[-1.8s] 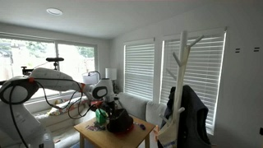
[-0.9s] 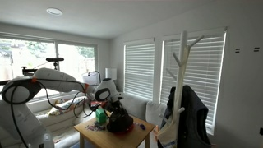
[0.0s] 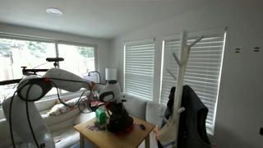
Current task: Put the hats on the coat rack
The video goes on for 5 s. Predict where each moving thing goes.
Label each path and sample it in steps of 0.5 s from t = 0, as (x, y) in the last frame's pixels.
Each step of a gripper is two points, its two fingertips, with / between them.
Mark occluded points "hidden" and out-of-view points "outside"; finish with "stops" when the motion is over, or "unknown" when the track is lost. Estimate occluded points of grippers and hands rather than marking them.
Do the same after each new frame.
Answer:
black hat: (120, 121) (121, 120) (123, 115) (126, 107) (127, 104) (132, 101) (142, 89) (149, 80) (153, 75) (157, 72) (160, 75)
gripper: (123, 117)/(120, 114) (123, 115)/(122, 115) (124, 109)/(124, 109) (125, 100)/(125, 100) (126, 98)/(125, 98) (129, 96)/(128, 96) (139, 83)/(138, 83) (144, 73)/(144, 74) (146, 68)/(146, 68) (149, 67)/(149, 67) (152, 69)/(152, 69)

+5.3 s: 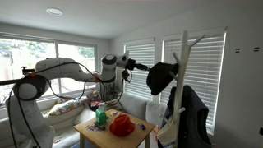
black hat: (161, 77) (165, 83) stops
gripper: (153, 70)/(152, 70) (151, 72)/(150, 72) (144, 79)/(142, 77) (138, 90)/(134, 87) (132, 100)/(126, 96) (129, 107)/(122, 102) (127, 110)/(121, 106) (127, 119)/(120, 114) (127, 122)/(120, 117) (127, 123)/(122, 120) (126, 120)/(125, 120)

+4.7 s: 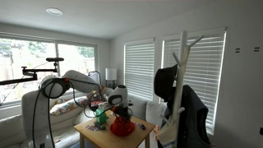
red hat: (122, 125) (124, 122) (130, 110) (133, 102) (134, 100) (138, 96) (143, 88) (146, 78) (149, 76) (152, 74) (153, 75)
gripper: (127, 123)/(123, 121) (126, 117)/(126, 117) (130, 105)/(129, 105) (133, 95)/(133, 95) (133, 94)/(133, 94) (136, 93)/(136, 93) (140, 81)/(140, 81) (141, 72)/(141, 72) (143, 68)/(143, 68) (146, 70)/(146, 70) (146, 71)/(146, 71)

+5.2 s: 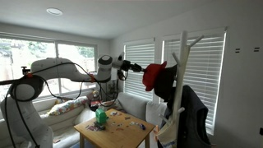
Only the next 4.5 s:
red hat: (153, 76) (156, 78) (156, 80) (157, 81) stops
gripper: (147, 71)/(146, 71) (149, 73)/(148, 73) (149, 76)/(149, 76) (150, 78)/(150, 78) (151, 78)/(151, 78) (150, 81)/(150, 81) (148, 80)/(149, 82) (145, 80)/(146, 80) (138, 81)/(140, 80) (132, 79)/(134, 79)

